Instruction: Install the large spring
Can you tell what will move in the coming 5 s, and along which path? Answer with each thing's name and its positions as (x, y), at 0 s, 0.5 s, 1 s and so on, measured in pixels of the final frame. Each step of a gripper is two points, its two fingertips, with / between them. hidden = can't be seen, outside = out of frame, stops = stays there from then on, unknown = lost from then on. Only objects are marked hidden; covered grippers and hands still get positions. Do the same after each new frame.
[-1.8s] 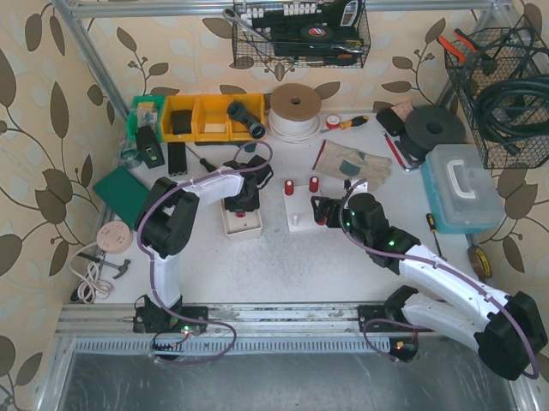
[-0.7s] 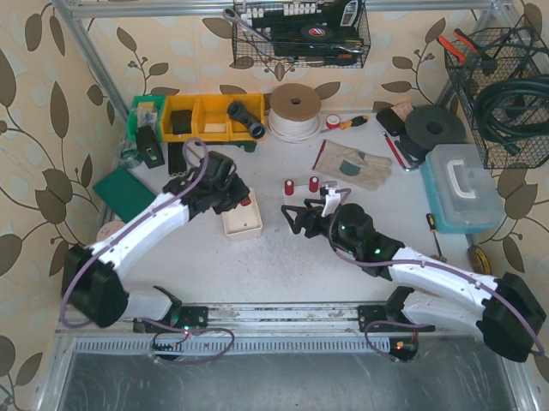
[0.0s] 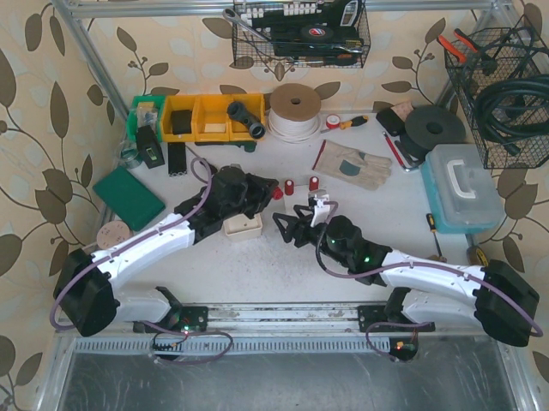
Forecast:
large red spring: (276, 193) (280, 199) (284, 199) (287, 199) (288, 199) (288, 198) (284, 196) (283, 196) (284, 198) hidden hidden
robot's left gripper: (273, 190)/(276, 182) (277, 198)/(281, 190) (283, 197)/(287, 190) (284, 198)/(288, 191) (284, 198)/(288, 191) (284, 198)/(288, 190) (276, 199)/(281, 189) (261, 205)/(272, 185) (223, 206)/(244, 196) (211, 229)/(231, 229) (208, 229)/(227, 229)
robot's right gripper: (275, 215)/(294, 208) (279, 211)/(299, 206) (282, 208)/(301, 203) (285, 204)/(302, 200) (281, 201)/(296, 197) (283, 200)/(290, 197) (276, 199)/(283, 196) (277, 203)/(284, 200) (286, 202)/(293, 199) (293, 211)/(301, 208) (292, 206)/(300, 203)

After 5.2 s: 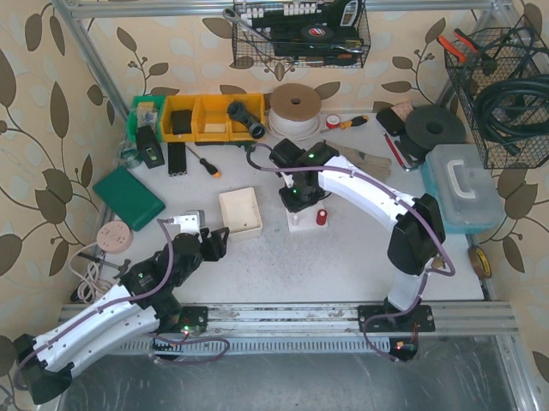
robot's left gripper: (208, 230)/(227, 230) (203, 230)/(226, 228) (202, 230)/(226, 228) (201, 230)/(227, 228) (201, 230)/(227, 228) (201, 230)/(227, 228) (201, 230)/(226, 228) (201, 230)/(226, 228) (200, 232)/(226, 230) (195, 213)/(223, 212) (156, 179)/(193, 175)
robot's right gripper: (293, 208)/(300, 205) (295, 214)/(302, 210) (295, 216)/(303, 212) (293, 217)/(300, 213) (293, 219)/(300, 215) (292, 221)/(299, 218) (292, 223)/(298, 219) (289, 222)/(297, 218) (275, 219)/(301, 207) (281, 196)/(311, 183) (353, 172)/(393, 170)

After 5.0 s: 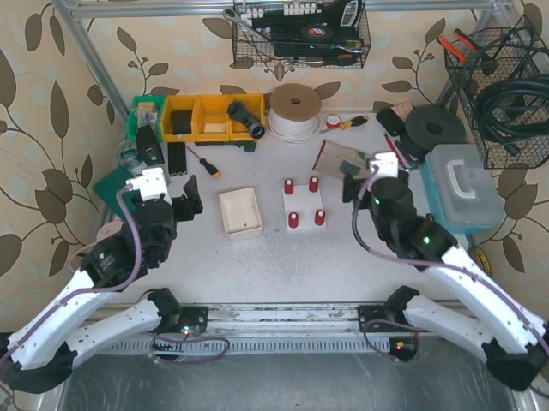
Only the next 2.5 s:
robot's left gripper: (159, 182)/(195, 178) (130, 193)/(161, 186) (149, 191)/(178, 191) (161, 197)/(189, 198) (159, 194)/(187, 193) (159, 194)/(187, 194)
robot's right gripper: (347, 172)/(386, 168) (377, 192)/(414, 196) (375, 195)/(409, 197) (371, 186)/(404, 185) stops

